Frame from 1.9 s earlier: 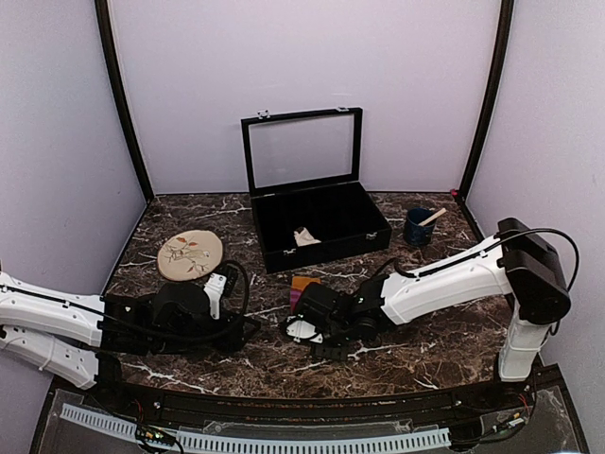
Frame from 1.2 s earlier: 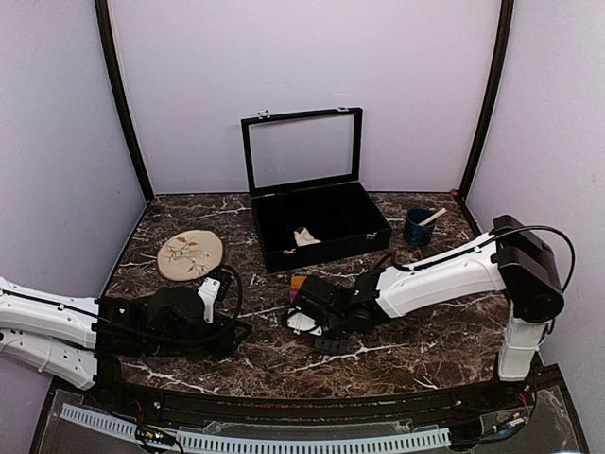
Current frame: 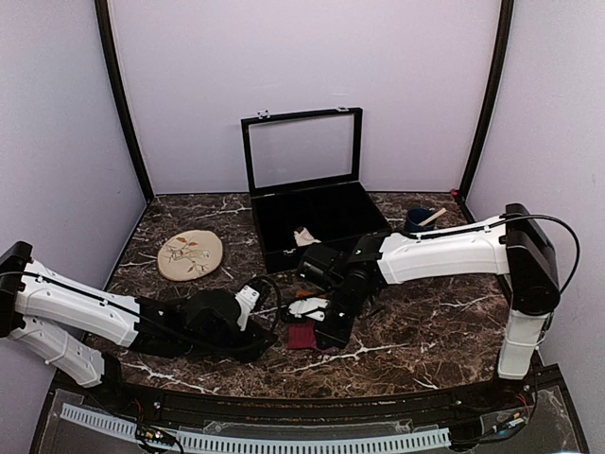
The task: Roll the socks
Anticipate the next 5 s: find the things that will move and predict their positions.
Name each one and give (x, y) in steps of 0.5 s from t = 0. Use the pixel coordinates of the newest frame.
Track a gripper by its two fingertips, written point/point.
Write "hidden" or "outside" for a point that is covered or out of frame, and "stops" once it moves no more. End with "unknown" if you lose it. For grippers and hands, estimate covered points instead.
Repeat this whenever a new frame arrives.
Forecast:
striped magenta and orange socks: (307, 319) (308, 322) (308, 323) (308, 323) (309, 325) (310, 327) (310, 327) (311, 329) (311, 331) stops
robot's left gripper: (261, 328)/(277, 338) (284, 334)/(297, 349) (294, 340)/(306, 359) (299, 337)/(310, 356) (307, 345)/(312, 355) (305, 348)/(312, 362) (303, 347)/(310, 361) (301, 340)/(309, 354) (308, 347)/(309, 348) (309, 354)/(309, 356) (311, 360)/(312, 361)
robot's right gripper: (320, 347)/(320, 346) (323, 350)/(323, 350) (319, 351)/(319, 351) (321, 352)/(321, 352) (323, 352)/(324, 351) (324, 350)/(324, 349) (325, 348)/(325, 348) (324, 347)/(324, 346) (326, 347)/(326, 346) (323, 348)/(328, 341) (324, 340)/(331, 331)

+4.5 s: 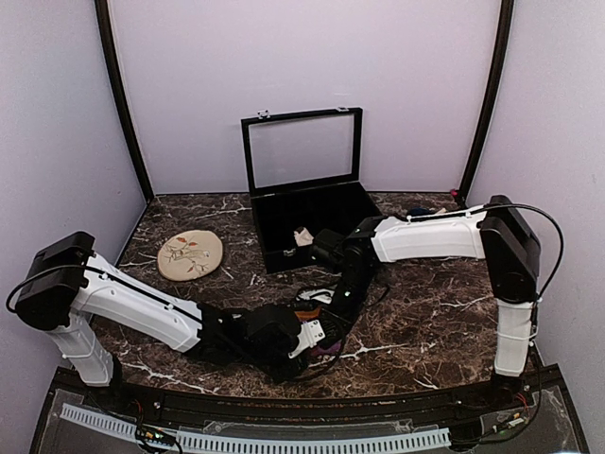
striped magenta and orange socks: (312, 333) (314, 334) (311, 334) (308, 334) (306, 337) (304, 337) (302, 337) stops
robot's left gripper: (309, 354)/(309, 356) (311, 360)/(312, 361) (306, 365)/(306, 366) (304, 358)/(304, 358) (301, 359)/(301, 359) (296, 358)/(296, 358) stops
robot's right gripper: (323, 348)/(328, 341) (324, 340)/(331, 331) (325, 325)/(334, 316) (346, 327)/(356, 316) (336, 353)/(343, 335) (320, 372)/(324, 351) (306, 376)/(307, 356) (305, 380)/(305, 360) (305, 373)/(306, 353) (307, 368)/(308, 348) (305, 363)/(306, 349)

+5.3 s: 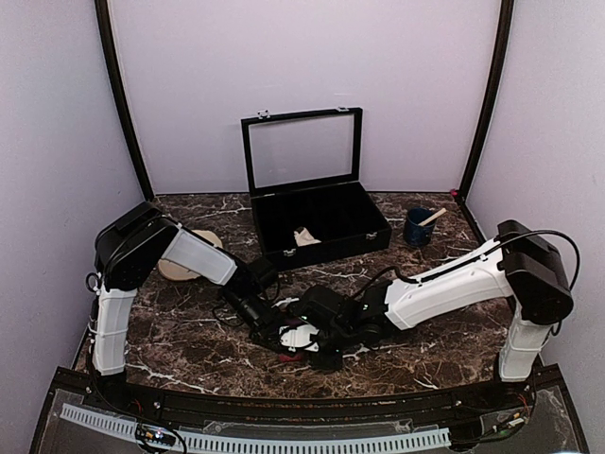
robot's left gripper: (292, 355)/(293, 355) (287, 350)/(289, 349) (282, 341)/(285, 341) (277, 328)/(282, 330) (277, 333)/(284, 339) (283, 342)/(290, 353) (293, 345)/(298, 357) (295, 349)/(299, 360) (298, 352)/(299, 356) (299, 352)/(300, 354) (294, 357)/(295, 358)
robot's right gripper: (305, 357)/(306, 352) (306, 356)/(306, 355) (308, 359)/(308, 359) (314, 353)/(314, 353) (312, 354)/(312, 354) (314, 356)/(314, 356) (315, 356)/(315, 356) (316, 354)/(316, 354) (315, 355)/(316, 354) (315, 357)/(319, 353) (317, 348)/(322, 344)

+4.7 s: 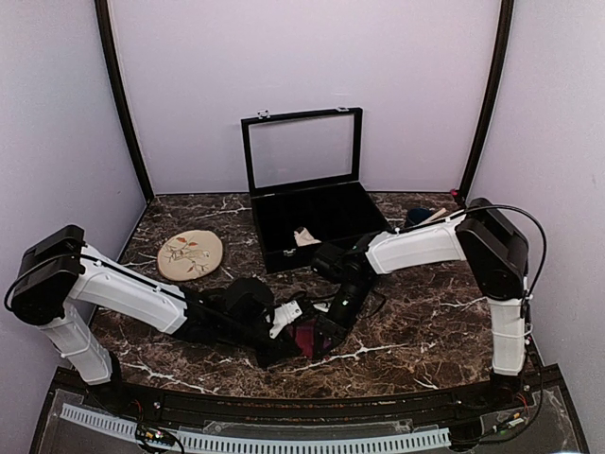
striped magenta and orange socks: (304, 338) (299, 340) (296, 338) (291, 337) (287, 337) (283, 337) (279, 338) (277, 339) stops
robot's left gripper: (298, 351)/(299, 352) (293, 359)/(294, 360) (290, 356)/(291, 357) (289, 354)/(290, 354) (280, 359)/(281, 359) (277, 360)/(278, 360) (273, 359)/(274, 358) (271, 359)/(272, 359) (266, 359)/(267, 358) (254, 347)/(258, 344) (243, 332)/(247, 332)
robot's right gripper: (316, 356)/(320, 352) (316, 341)/(321, 336) (324, 339)/(330, 333) (328, 327)/(333, 318) (313, 346)/(317, 330) (298, 363)/(300, 343) (294, 367)/(294, 347) (288, 364)/(288, 348) (285, 357)/(285, 355) stops

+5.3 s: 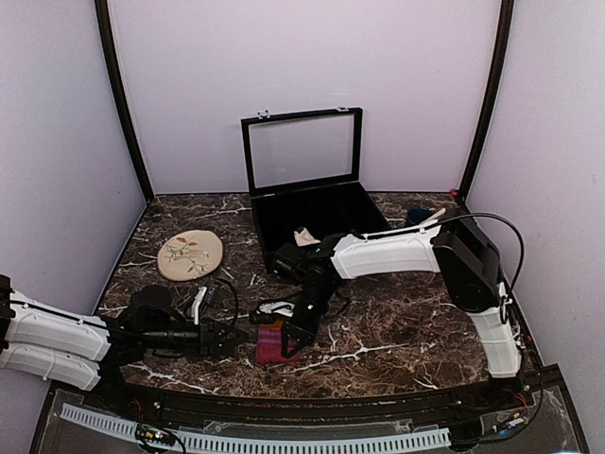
striped magenta and orange socks: (275, 341) (277, 344) (278, 347) (280, 350) (280, 353) (285, 356) (287, 358) (288, 358) (289, 359) (290, 360) (292, 363)
robot's left gripper: (243, 335)/(247, 337) (254, 349)/(260, 356) (266, 354)/(273, 364) (268, 354)/(275, 368) (268, 356)/(274, 370) (279, 371)/(280, 374) (283, 375)/(284, 377) stops
robot's right gripper: (285, 356)/(286, 355) (284, 358)/(285, 358) (286, 359)/(286, 359) (287, 360)/(288, 360) (288, 362)/(289, 362) (295, 369)/(296, 369) (300, 369)/(303, 366) (305, 355)/(309, 351) (305, 344)/(310, 339) (319, 342)/(325, 333) (311, 371)/(314, 350)

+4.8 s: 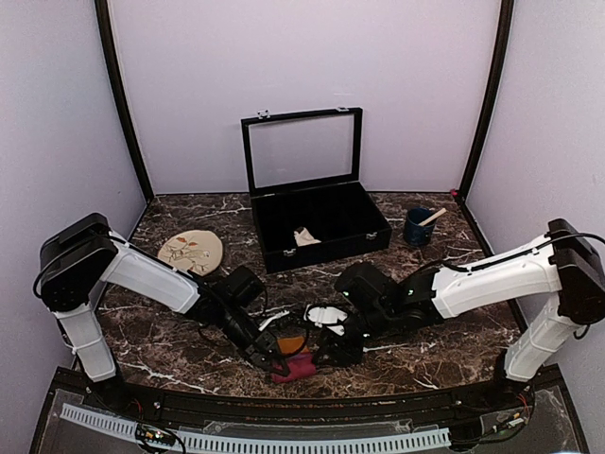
robot's left gripper: (285, 374)/(286, 374) (283, 380)/(284, 380) (282, 379)/(283, 378) (282, 379)/(283, 379) (281, 380)/(282, 380) (274, 365)/(278, 365) (258, 340)/(263, 344) (255, 348)/(262, 355) (271, 356)/(277, 368) (284, 365)/(289, 380) (287, 368)/(290, 382)
robot's right gripper: (313, 362)/(317, 346) (307, 377)/(308, 354) (304, 395)/(302, 371) (305, 393)/(303, 371) (300, 383)/(299, 379) (296, 382)/(296, 378) (295, 380)/(296, 377) (299, 377)/(300, 374) (303, 375)/(303, 373) stops

